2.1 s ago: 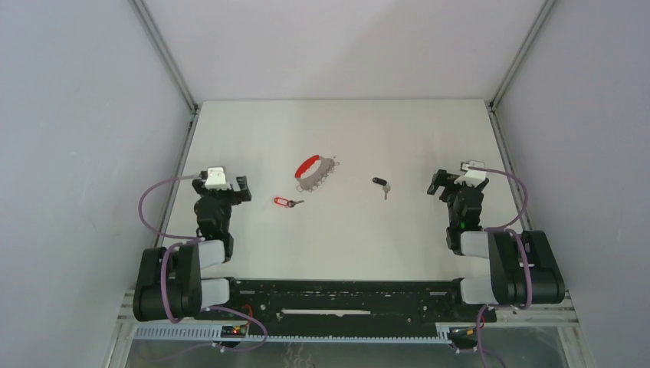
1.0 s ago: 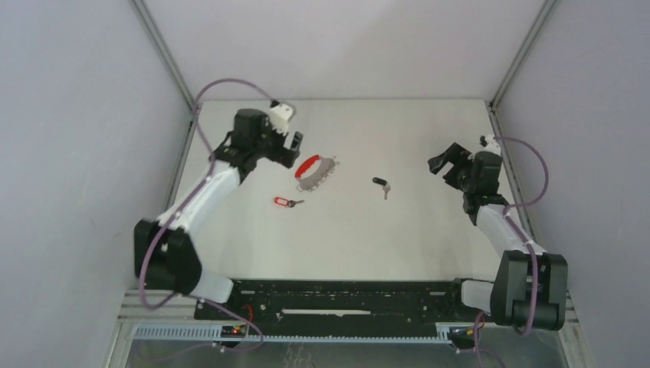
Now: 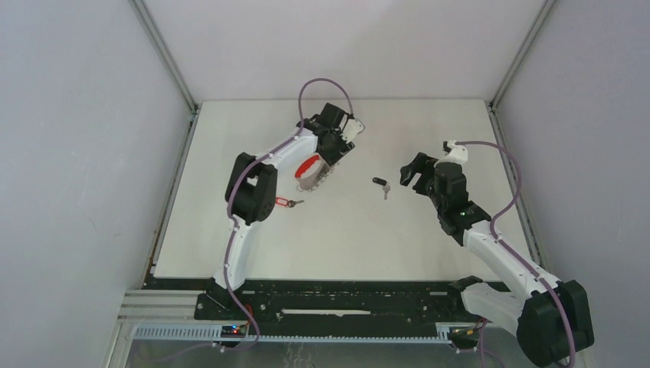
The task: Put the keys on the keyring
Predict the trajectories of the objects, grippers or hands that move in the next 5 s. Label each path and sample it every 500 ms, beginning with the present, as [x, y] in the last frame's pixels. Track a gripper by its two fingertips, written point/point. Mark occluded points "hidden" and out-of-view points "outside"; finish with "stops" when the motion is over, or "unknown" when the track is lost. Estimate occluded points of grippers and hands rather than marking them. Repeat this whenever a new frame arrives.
metal keyring holder with red handle: [316, 172] [316, 172] [316, 172] [319, 173] [323, 176] [324, 188] [329, 216] [347, 235] [343, 233] [330, 233] [336, 233]
robot's left gripper: [326, 150]/[335, 162] [329, 152]/[336, 161] [332, 155]/[335, 160] [332, 161]/[334, 163] [338, 170]/[338, 170] [330, 175]/[330, 175] [328, 201]/[328, 201] [333, 214]/[333, 214] stops
robot's right gripper: [403, 169]/[426, 176] [400, 172]/[420, 177] [399, 174]/[415, 177] [400, 175]/[411, 178] [399, 175]/[404, 176] [373, 181]/[380, 176] [355, 206]/[359, 195] [344, 217]/[346, 203] [340, 222]/[342, 209] [339, 222]/[340, 212] [338, 216]/[338, 216]

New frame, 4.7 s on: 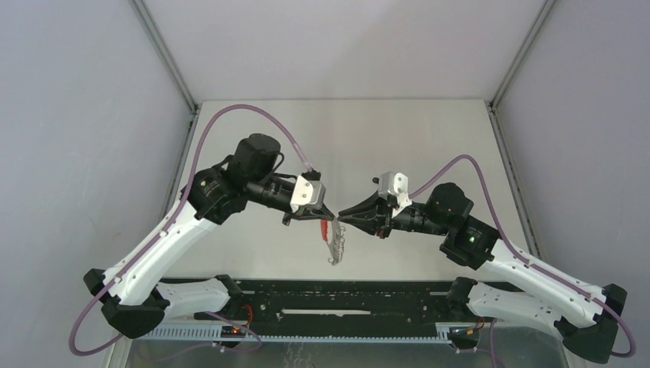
metal keyring holder with red handle: [333, 238] [338, 229] [341, 233] [342, 251] [339, 243] [336, 240] [337, 241] [330, 250] [325, 256] [330, 246] [336, 239]
robot's left gripper: [334, 219]/[334, 219] [334, 216]/[332, 225] [330, 212]/[328, 227] [333, 219]/[329, 237] [333, 227]/[331, 236] [332, 231]/[332, 233] [331, 231]/[331, 231] [331, 229]/[330, 234] [333, 227]/[330, 238] [333, 230]/[332, 233] [332, 229]/[332, 229]
robot's right gripper: [338, 217]/[339, 214] [339, 213]/[339, 213] [344, 221]/[344, 221] [340, 229]/[340, 229] [333, 228]/[333, 228] stops

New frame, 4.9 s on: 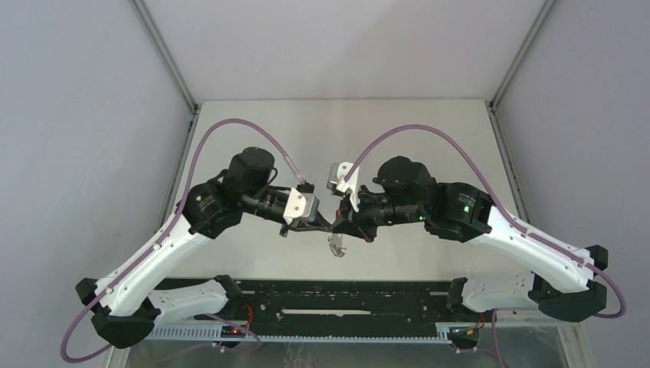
robot's left gripper: [332, 230]/[332, 230] [332, 228]/[332, 230] [332, 227]/[332, 227] [334, 224]/[334, 224] [337, 223]/[337, 223] [338, 225]/[338, 225] [340, 224]/[340, 224] [338, 215]/[335, 231] [335, 223]/[334, 231] [338, 226]/[336, 232] [338, 229]/[337, 231]
robot's right gripper: [332, 227]/[332, 227] [333, 226]/[333, 226] [333, 226]/[333, 226] [356, 228]/[358, 210] [347, 231]/[348, 220] [341, 227]/[341, 218] [341, 222]/[341, 222] [339, 210]/[339, 210] [342, 222]/[342, 222] [339, 227]/[339, 227] [338, 228]/[338, 228]

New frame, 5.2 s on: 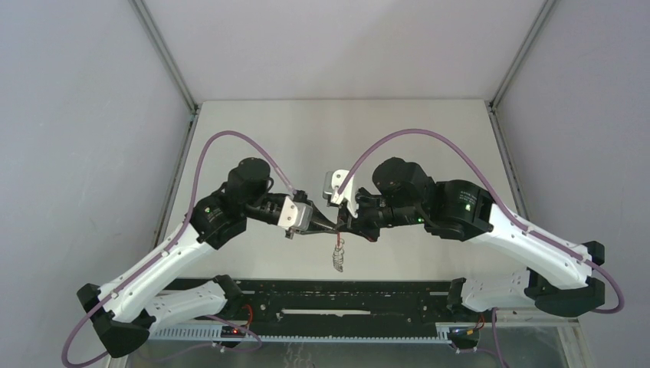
robot's right gripper: [336, 228]/[336, 228] [338, 226]/[338, 224] [358, 228]/[359, 215] [345, 235]/[345, 223] [341, 226]/[341, 226] [342, 221]/[342, 221] [345, 222]/[345, 222] [346, 226]/[346, 226] [344, 228]/[344, 228] [353, 225]/[353, 225] [347, 229]/[347, 229]

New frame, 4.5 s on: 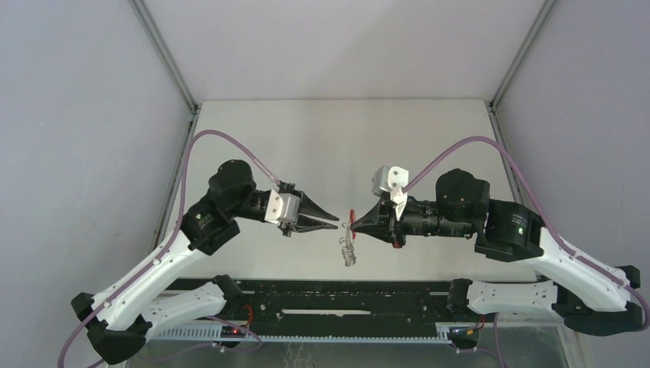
metal keyring holder with red handle: [348, 241] [343, 244] [337, 246] [335, 238] [338, 234] [342, 234] [335, 234] [335, 232] [334, 226] [334, 238] [333, 242]
robot's right gripper: [352, 225]/[352, 225] [347, 228]/[347, 228] [344, 225]/[344, 225] [344, 220]/[344, 220] [345, 213]/[345, 213] [343, 211]/[343, 211] [343, 213]/[343, 213] [344, 222]/[345, 214] [356, 226]/[358, 213] [347, 229]/[349, 215] [336, 236]/[337, 220]

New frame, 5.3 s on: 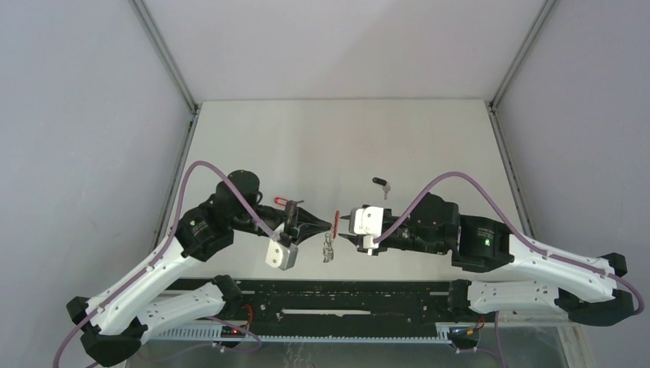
metal keyring holder with red handle: [330, 239] [331, 242] [333, 240] [334, 241] [334, 239] [333, 238] [336, 236] [340, 235] [346, 239] [342, 238] [328, 236]
robot's left gripper: [331, 228]/[331, 228] [332, 231]/[332, 231] [332, 227]/[332, 227] [332, 226]/[332, 226] [332, 225]/[332, 225] [332, 225]/[332, 225] [328, 202]/[328, 217] [334, 208]/[334, 217] [336, 217]/[334, 224] stops
robot's right gripper: [339, 234]/[341, 219] [345, 235]/[346, 220] [343, 239]/[344, 224] [337, 238]/[338, 225] [334, 234]/[335, 225] [335, 225]/[335, 225] [348, 219]/[348, 219] [344, 219]/[344, 219] stops

